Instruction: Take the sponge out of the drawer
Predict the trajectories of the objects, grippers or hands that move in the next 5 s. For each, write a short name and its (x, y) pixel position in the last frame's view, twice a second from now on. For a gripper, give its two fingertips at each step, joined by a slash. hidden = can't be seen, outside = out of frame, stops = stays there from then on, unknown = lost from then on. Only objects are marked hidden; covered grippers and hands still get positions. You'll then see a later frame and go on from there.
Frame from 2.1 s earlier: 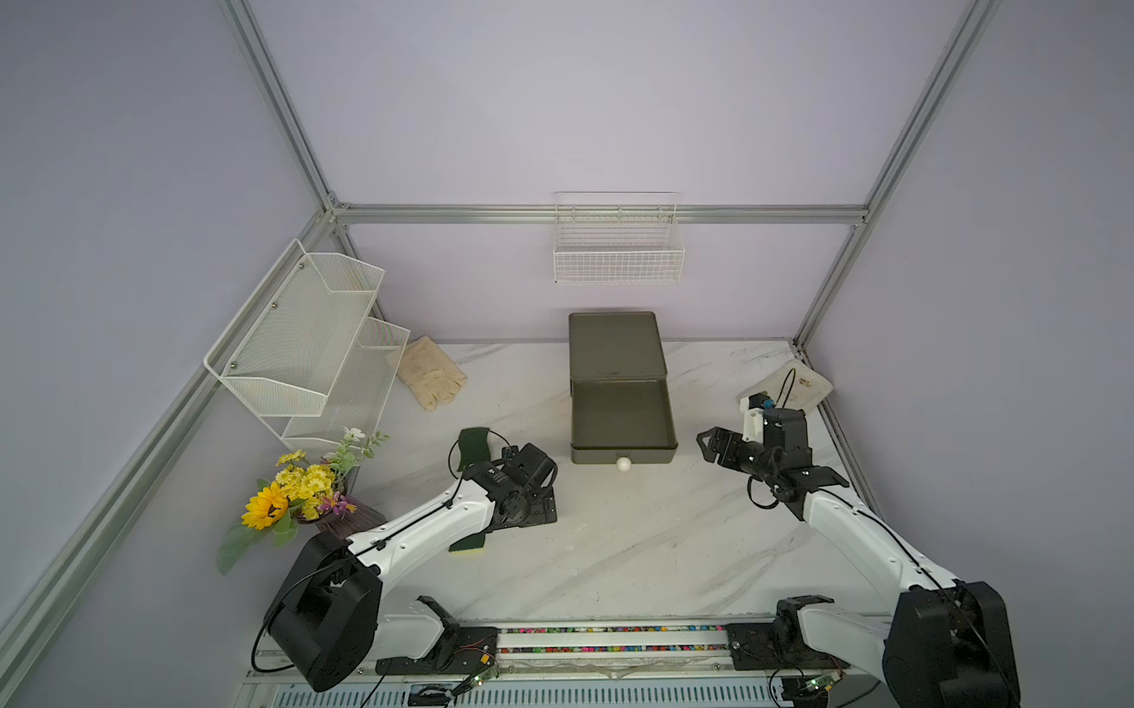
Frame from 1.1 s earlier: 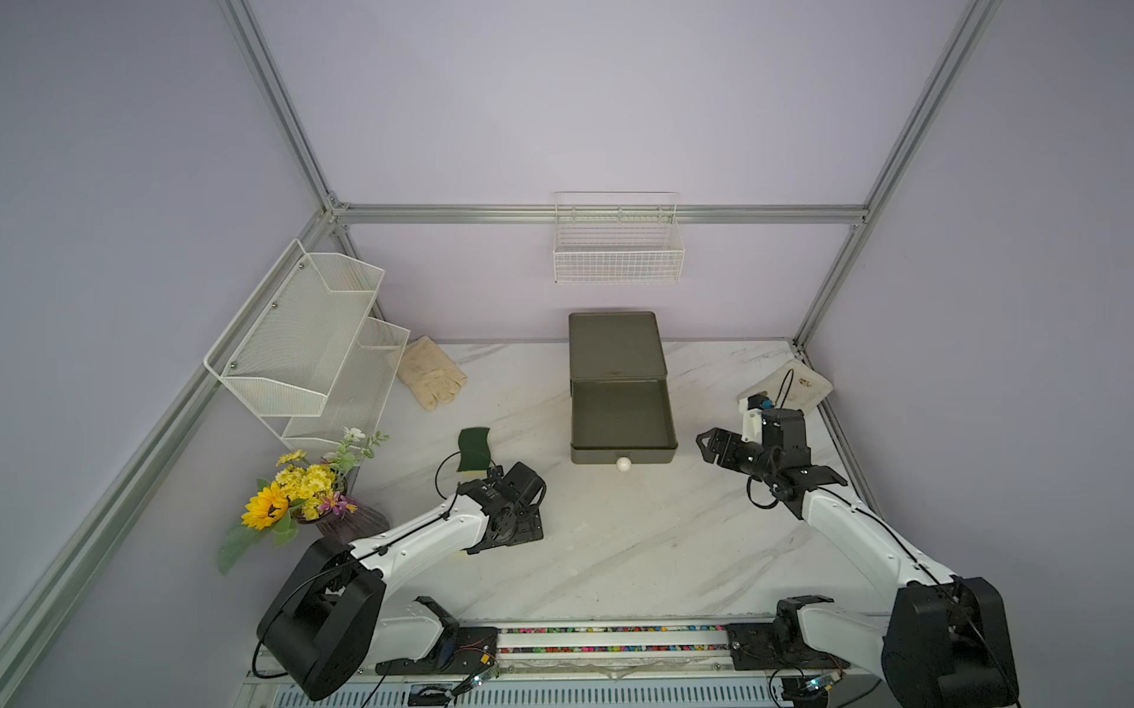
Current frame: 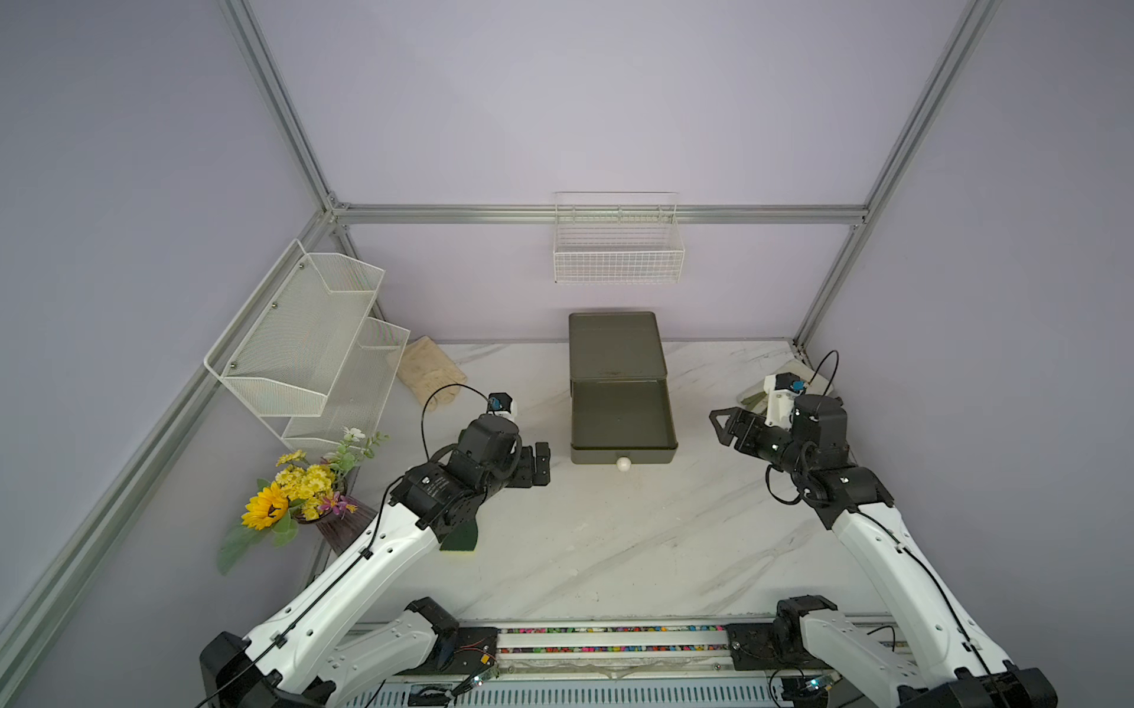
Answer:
olive green drawer: (622, 421) (622, 421) (622, 421) (622, 421) (623, 421) (624, 419) (621, 405) (619, 387) (617, 369) (615, 362) (615, 359)
robot's left gripper: (500, 452)/(549, 453) (516, 427)/(563, 441) (496, 431)/(545, 447) stops
robot's right gripper: (710, 415)/(740, 424) (658, 437)/(692, 438) (622, 462)/(657, 460) (615, 471)/(645, 468) (609, 465)/(635, 463) (616, 462)/(630, 461) (613, 450)/(628, 448) (610, 426)/(624, 425) (605, 406)/(619, 405) (606, 396)/(619, 395) (605, 394)/(619, 393)

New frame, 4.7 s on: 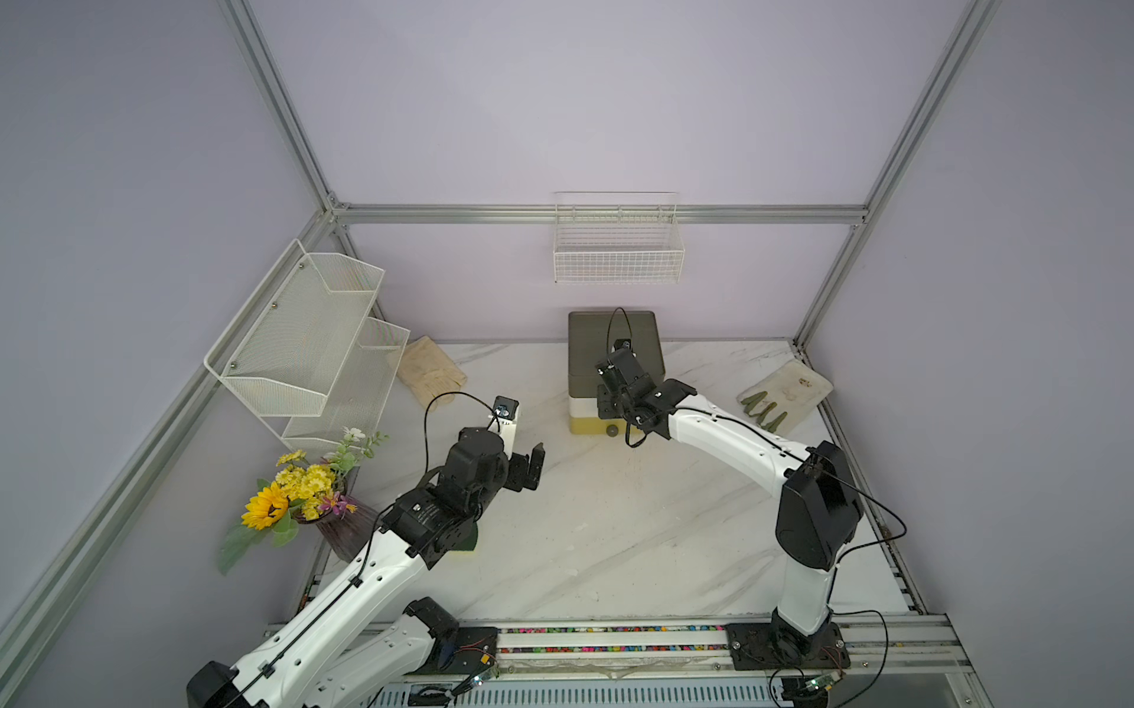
robot's left gripper: (492, 430)/(541, 446) (492, 430)/(541, 446) (497, 433)/(545, 448) (556, 422)/(605, 434) (598, 416)/(640, 425) (607, 413)/(642, 419) (607, 409)/(638, 413) (605, 409)/(630, 411) (612, 408)/(619, 408) (611, 409)/(623, 409) (609, 415)/(627, 416)
robot's right gripper: (606, 395)/(619, 395) (602, 394)/(620, 393) (598, 396)/(627, 395) (653, 399)/(684, 401) (694, 421)/(724, 427) (697, 427)/(727, 433) (696, 430)/(726, 437) stops

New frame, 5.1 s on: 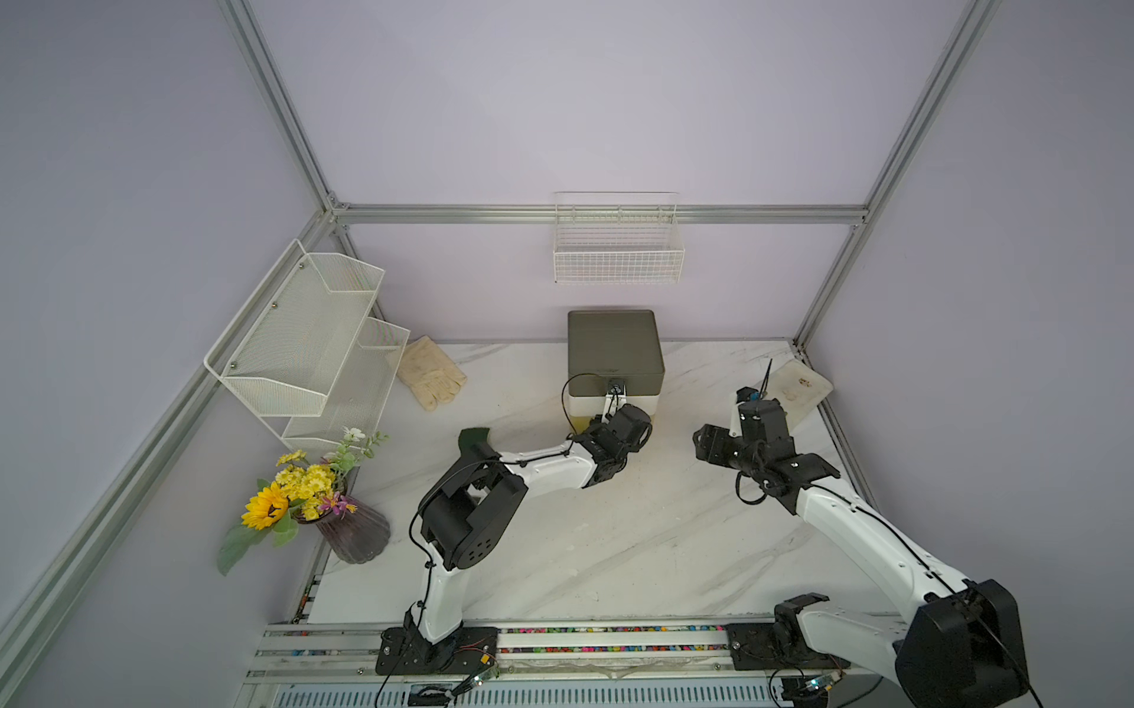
white drawer: (613, 384) (613, 384) (613, 384) (613, 384) (613, 384) (613, 384) (613, 384) (614, 387) (616, 400) (617, 415) (617, 419)
robot's left gripper: (609, 418)/(627, 419) (610, 416)/(627, 418) (609, 409)/(627, 410) (610, 409)/(625, 410) (614, 405)/(617, 405) (609, 409)/(627, 410) (610, 409)/(622, 409) (612, 410)/(623, 410) (613, 427)/(625, 427) (616, 452)/(627, 453) (612, 463)/(630, 464)

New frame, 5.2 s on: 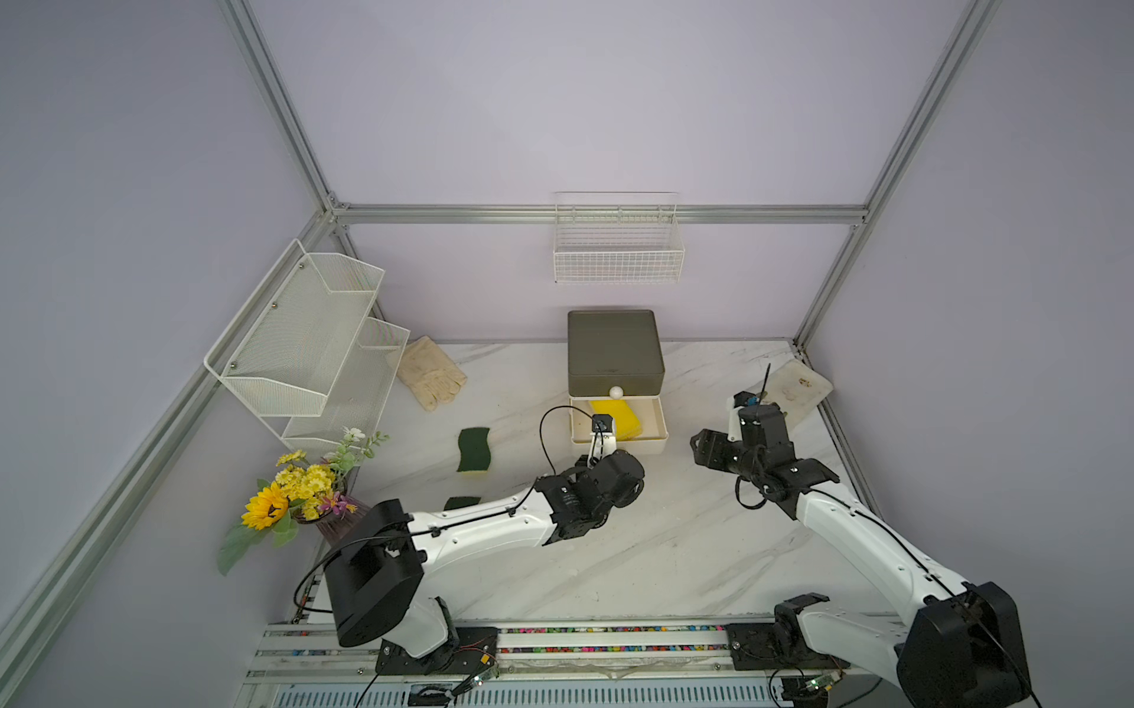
robot's left gripper: (603, 457)/(630, 458) (547, 426)/(591, 424) (535, 435)/(577, 432) (530, 437)/(577, 437) (513, 416)/(561, 420) (509, 425)/(556, 431) stops
robot's right gripper: (692, 440)/(721, 446) (686, 419)/(714, 424) (657, 411)/(678, 413) (658, 412)/(673, 413) (657, 420)/(663, 420) (656, 421)/(658, 422) (659, 431)/(661, 431) (657, 435)/(664, 435) (654, 429)/(677, 430) (623, 408)/(658, 403) (606, 422)/(643, 414)

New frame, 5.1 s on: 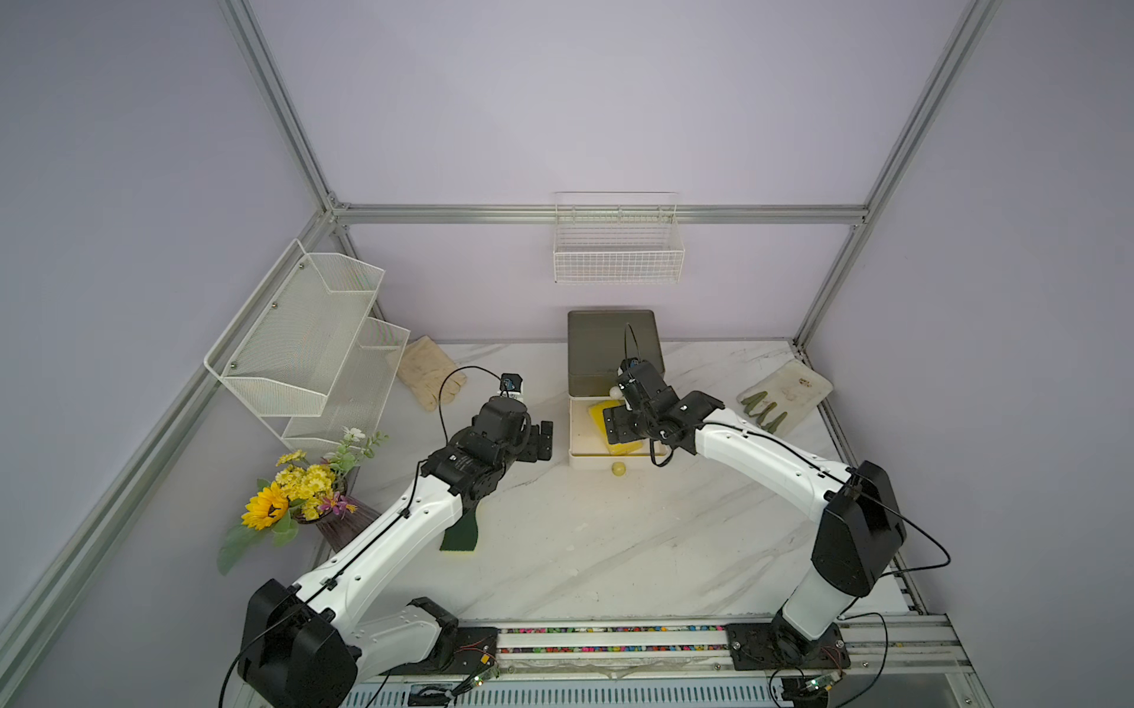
robot's left gripper: (501, 422)/(548, 427) (515, 420)/(562, 419) (590, 415)/(639, 410) (597, 431)/(643, 421) (599, 436)/(643, 427) (596, 437)/(639, 428) (596, 435)/(640, 427) (596, 433)/(640, 425) (602, 428)/(646, 419) (602, 427)/(645, 419) (598, 437)/(642, 429)
robot's right gripper: (606, 424)/(643, 415) (624, 428)/(664, 420) (677, 430)/(718, 431) (682, 436)/(723, 439) (682, 439)/(723, 442) (680, 435)/(720, 438) stops

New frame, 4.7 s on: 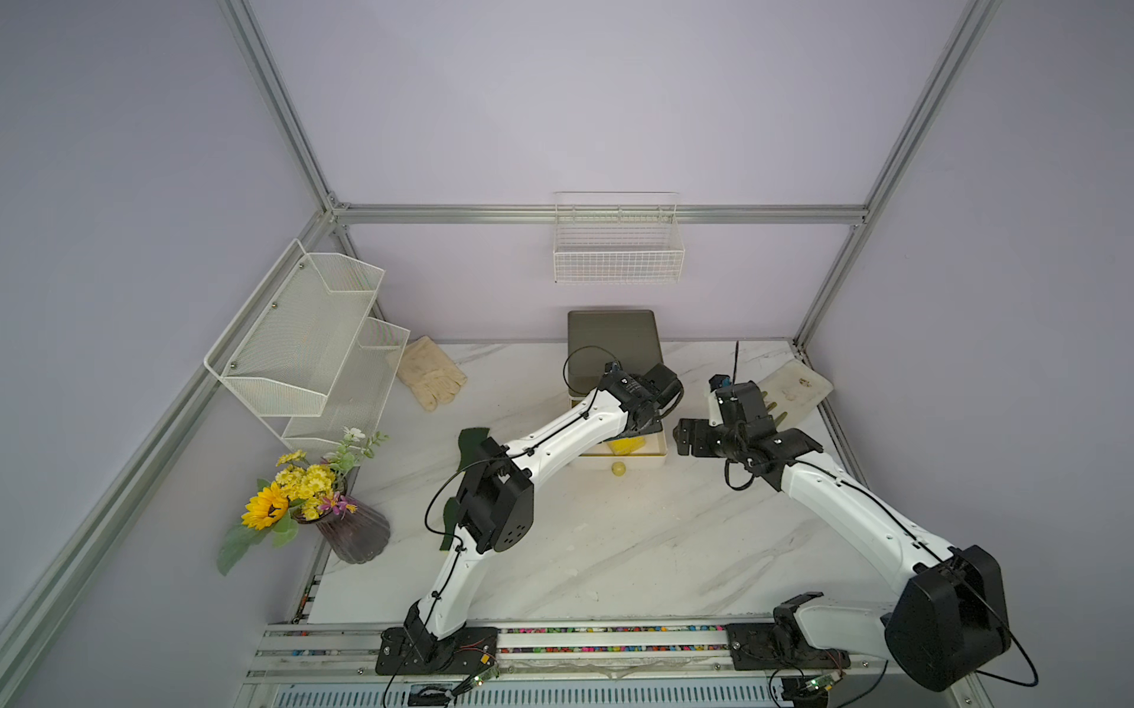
yellow sponge: (618, 427) (618, 427) (618, 427) (618, 426) (617, 425) (617, 425) (608, 423) hidden hidden (525, 443) (523, 453)
robot's left gripper: (598, 429)/(642, 421) (598, 438)/(642, 430) (600, 438)/(640, 430) (604, 437)/(636, 431) (604, 437)/(632, 432) (600, 435)/(628, 429) (581, 452)/(611, 448) (526, 451)/(555, 450) (509, 448)/(536, 448) (509, 454)/(534, 454) (509, 458)/(535, 458)

